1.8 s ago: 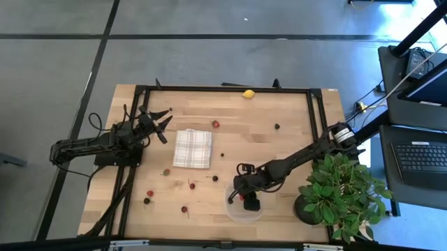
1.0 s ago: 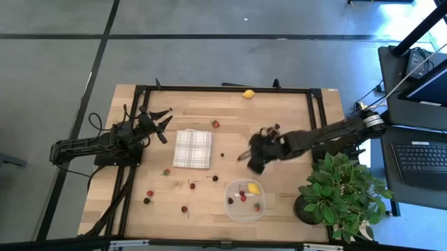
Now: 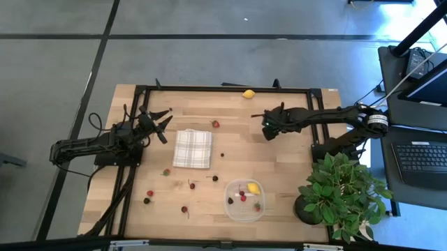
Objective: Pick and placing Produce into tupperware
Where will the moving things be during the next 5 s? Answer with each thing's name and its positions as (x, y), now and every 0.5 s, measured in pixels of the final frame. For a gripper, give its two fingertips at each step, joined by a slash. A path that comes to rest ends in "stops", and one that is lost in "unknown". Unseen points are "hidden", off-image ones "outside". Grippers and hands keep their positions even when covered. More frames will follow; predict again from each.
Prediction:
robot's right gripper: (274, 128)/(284, 123) (273, 125)/(283, 121) (273, 127)/(283, 123) (273, 129)/(280, 126) (274, 129)/(278, 127) (269, 128)/(272, 126) (248, 141)/(250, 138) (238, 174)/(239, 169) (236, 196)/(236, 191) (235, 202)/(235, 197) (235, 202)/(235, 196)

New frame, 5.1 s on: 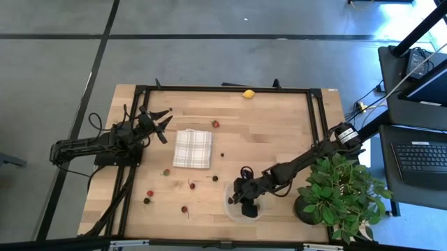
robot's right gripper: (235, 202)/(235, 196) (235, 202)/(235, 196) (235, 202)/(235, 196) (234, 202)/(235, 196) (234, 203)/(234, 194) (229, 180)/(230, 171) (227, 155)/(227, 147) (218, 158)/(218, 151) (221, 156)/(221, 149) (222, 158)/(222, 152) (221, 160)/(221, 154)

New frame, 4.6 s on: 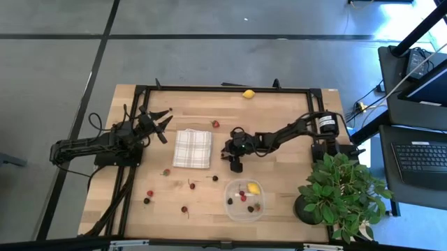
small blueberry: (222, 155) (222, 155) (222, 155) (222, 155) (222, 154) (227, 168) (234, 191) (234, 190) (231, 191) stops
robot's right gripper: (221, 159)/(221, 152) (221, 160)/(221, 154) (223, 161)/(222, 154) (224, 160)/(223, 155) (223, 158)/(223, 156) (226, 171)/(226, 169) (234, 194)/(233, 192) (235, 195)/(234, 191) (235, 197)/(234, 189) (227, 167)/(226, 159) (224, 138)/(227, 127)

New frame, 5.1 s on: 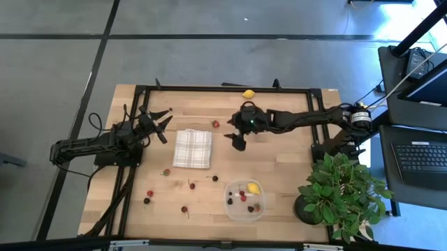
robot's right gripper: (224, 136)/(227, 123) (223, 133)/(227, 120) (227, 118)/(235, 108) (232, 118)/(239, 108) (228, 124)/(234, 113) (220, 126)/(225, 115) (213, 129)/(217, 117) (214, 130)/(218, 118) (214, 129)/(217, 119) stops

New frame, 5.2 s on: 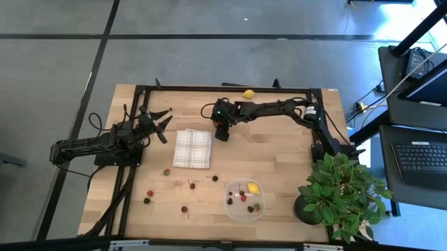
robot's right gripper: (218, 128)/(220, 123) (226, 135)/(227, 131) (232, 137)/(233, 133) (217, 124)/(218, 121) (211, 118)/(214, 108) (208, 114)/(215, 105) (211, 116)/(218, 108) (216, 122)/(223, 114) (218, 127)/(224, 118) stops

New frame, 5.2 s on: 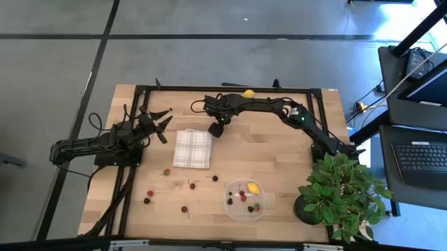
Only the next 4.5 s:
robot's right gripper: (218, 129)/(223, 121) (219, 127)/(222, 122) (219, 127)/(222, 123) (223, 134)/(226, 129) (227, 163)/(229, 158) (235, 185)/(238, 179) (236, 200)/(239, 195) (235, 199)/(238, 194) (236, 199)/(240, 191) (233, 192)/(238, 181)

